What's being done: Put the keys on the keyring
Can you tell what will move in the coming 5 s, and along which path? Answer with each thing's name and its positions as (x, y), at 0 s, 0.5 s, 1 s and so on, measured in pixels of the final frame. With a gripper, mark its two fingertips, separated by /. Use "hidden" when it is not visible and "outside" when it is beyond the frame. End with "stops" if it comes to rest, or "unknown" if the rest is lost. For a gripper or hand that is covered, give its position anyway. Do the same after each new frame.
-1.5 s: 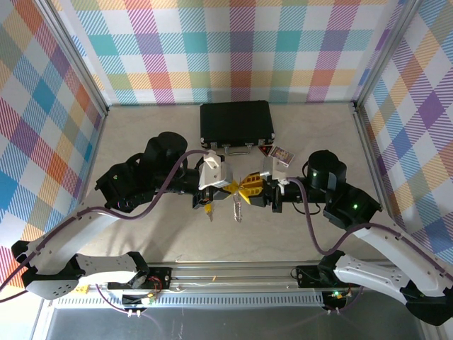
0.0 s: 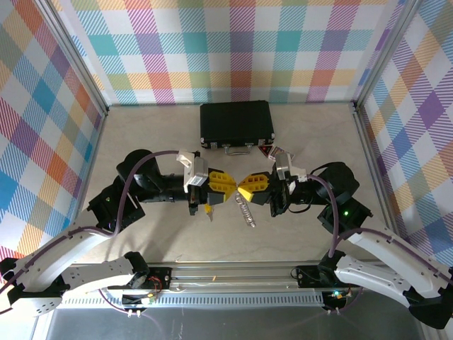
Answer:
metal keyring holder: (243, 205) (237, 202) (230, 198) (222, 200) (212, 208) (202, 215) (202, 216) (203, 216) (199, 215) stops
robot's left gripper: (236, 184)/(236, 188) (236, 186)/(236, 186) (230, 180)/(230, 180) (215, 187)/(215, 188) (199, 194)/(199, 195) (200, 201)/(200, 202) (199, 202)/(200, 203) (198, 202)/(199, 203) stops
robot's right gripper: (239, 188)/(239, 187) (239, 192)/(239, 185) (242, 191)/(248, 169) (240, 172)/(254, 164) (221, 193)/(232, 189) (210, 200)/(218, 196) (209, 209)/(216, 205) (208, 210)/(213, 207) (209, 212)/(212, 210) stops

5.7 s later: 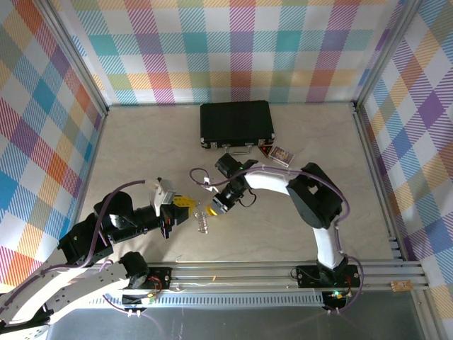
metal keyring holder: (200, 216) (203, 220) (204, 219) (214, 218) (226, 209) (226, 212) (224, 212) (226, 204) stops
yellow-headed key: (208, 215) (217, 208) (228, 202) (230, 207) (230, 200) (231, 200) (232, 195) stops
robot's left gripper: (195, 203)/(196, 203) (202, 208)/(202, 209) (204, 206)/(204, 207) (212, 205)/(212, 205) (222, 198)/(222, 199) (223, 196)/(223, 197) (223, 195)/(223, 195) stops
robot's right gripper: (214, 213)/(214, 213) (218, 203)/(218, 203) (231, 196)/(231, 196) (233, 198)/(233, 198) (233, 195)/(233, 195) (234, 192)/(234, 191) (235, 188)/(235, 188) stops

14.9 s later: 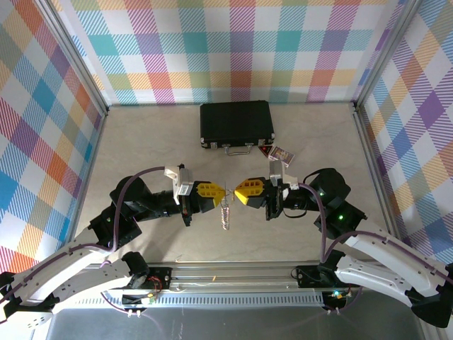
metal keyring holder: (225, 208) (226, 208) (226, 208) (226, 208) (226, 208) (227, 208) (225, 205) (215, 202) (210, 205) (210, 210) (210, 210)
yellow-headed key: (233, 197) (233, 197) (232, 196) (232, 197) (232, 197) (231, 199) (234, 201) (246, 211) (257, 227) (251, 228) hidden
robot's left gripper: (224, 192)/(224, 193) (224, 192)/(224, 193) (224, 192)/(224, 193) (224, 192)/(224, 193) (224, 192)/(224, 193) (224, 192)/(224, 193) (224, 190)/(224, 190) (209, 187)/(209, 188) (204, 193)/(204, 193) (205, 195)/(206, 195) (206, 197)/(206, 198)
robot's right gripper: (236, 191)/(236, 191) (236, 190)/(236, 190) (235, 190)/(235, 190) (235, 190)/(235, 190) (235, 191)/(235, 190) (233, 193)/(233, 193) (236, 195)/(236, 194) (247, 207)/(248, 207) (260, 224)/(260, 224) (253, 227)/(253, 227) (249, 227)/(253, 226)

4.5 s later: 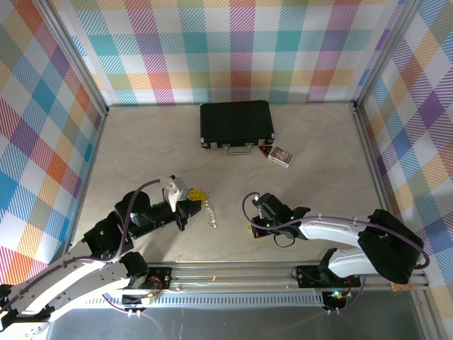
metal keyring holder: (210, 210) (210, 210) (208, 211) (206, 212) (204, 212) (203, 213) (205, 214) (208, 216) stops
robot's left gripper: (205, 195)/(205, 195) (206, 197)/(206, 198) (204, 198)/(204, 199) (202, 198)/(202, 198) (200, 198)/(201, 199) (199, 199)/(199, 199) (198, 200)/(198, 200) (204, 204)/(204, 204) stops
robot's right gripper: (253, 227)/(253, 227) (249, 227)/(253, 226) (246, 225)/(250, 225) (248, 228)/(254, 227) (248, 228)/(250, 227) (249, 226)/(249, 226) (265, 239)/(265, 239) (260, 238)/(268, 236) (266, 244)/(280, 243) (263, 244)/(272, 242) (265, 245)/(270, 244)

